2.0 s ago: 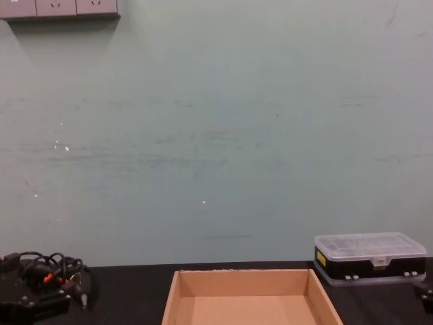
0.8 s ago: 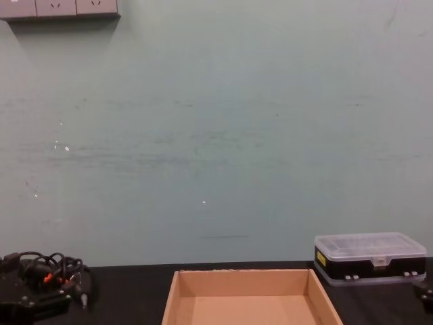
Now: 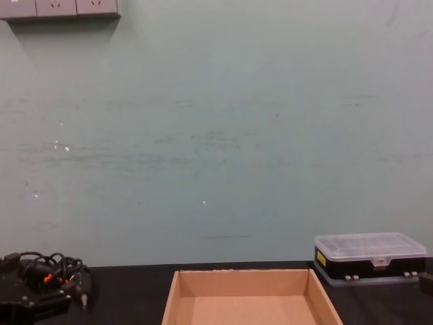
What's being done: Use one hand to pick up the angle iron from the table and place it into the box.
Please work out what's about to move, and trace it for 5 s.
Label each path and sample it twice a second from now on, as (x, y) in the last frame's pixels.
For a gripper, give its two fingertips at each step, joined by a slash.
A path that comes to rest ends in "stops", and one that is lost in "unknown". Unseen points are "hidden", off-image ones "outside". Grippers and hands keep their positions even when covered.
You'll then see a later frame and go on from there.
robot's right gripper: (423, 279)/outside (420, 312)/outside outside/(426, 319) outside outside outside outside outside outside outside outside

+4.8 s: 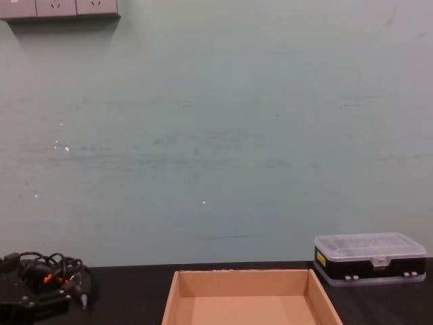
grey metal angle iron: hidden hidden hidden hidden (304, 274) (288, 278) (283, 282) (290, 302) (296, 316) stops
robot's right gripper: outside outside outside/(353, 303) (308, 290)/(331, 266) (288, 277)/(311, 259) (270, 284)/(293, 266) (265, 288)/(289, 270) (264, 289)/(290, 269) (262, 291)/(294, 267) (264, 281)/(296, 258) (275, 295)/(309, 272)

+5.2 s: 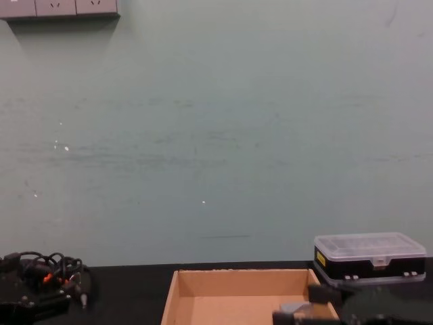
robot's right gripper: (277, 324)/(310, 294) outside outside outside outside outside outside outside outside outside (266, 316)/(281, 300)

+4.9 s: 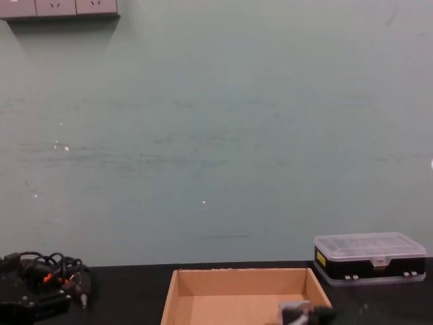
grey metal angle iron: (287, 324) (260, 283) (243, 280) (237, 291) (239, 307) (241, 320) stops
robot's right gripper: outside/(285, 320) (253, 273)/(268, 261) (235, 273)/(250, 262) (229, 285)/(244, 273) (229, 284)/(243, 272) (223, 288)/(249, 267) (221, 291)/(253, 265) (224, 281)/(255, 256) (232, 304)/(257, 266) outside/(263, 310) outside

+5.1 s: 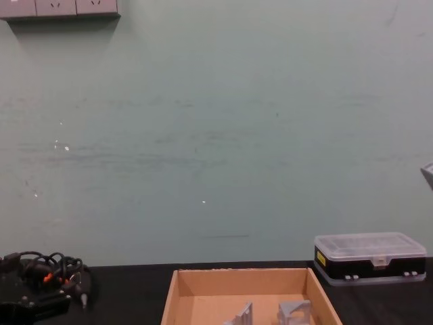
grey metal angle iron: hidden hidden hidden hidden hidden hidden hidden hidden hidden (242, 324) (253, 303)
robot's right gripper: outside outside outside outside outside outside outside outside outside outside (230, 309)/(245, 286)

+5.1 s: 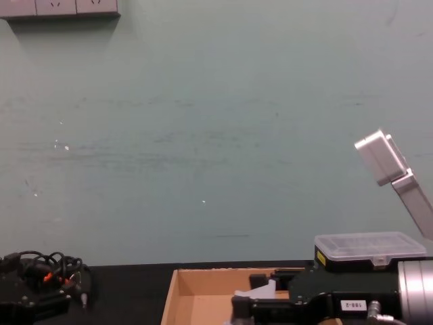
grey metal angle iron: (255, 299) (265, 305) (275, 312) (275, 312) hidden hidden (285, 324) stops
robot's right gripper: (236, 306)/(251, 284) (255, 314)/(271, 293) (257, 319)/(273, 299) (255, 320)/(273, 298) outside/(278, 294) (254, 309)/(281, 280) (290, 242)/(333, 224) (315, 272)/(362, 255) (317, 277)/(365, 261) stops

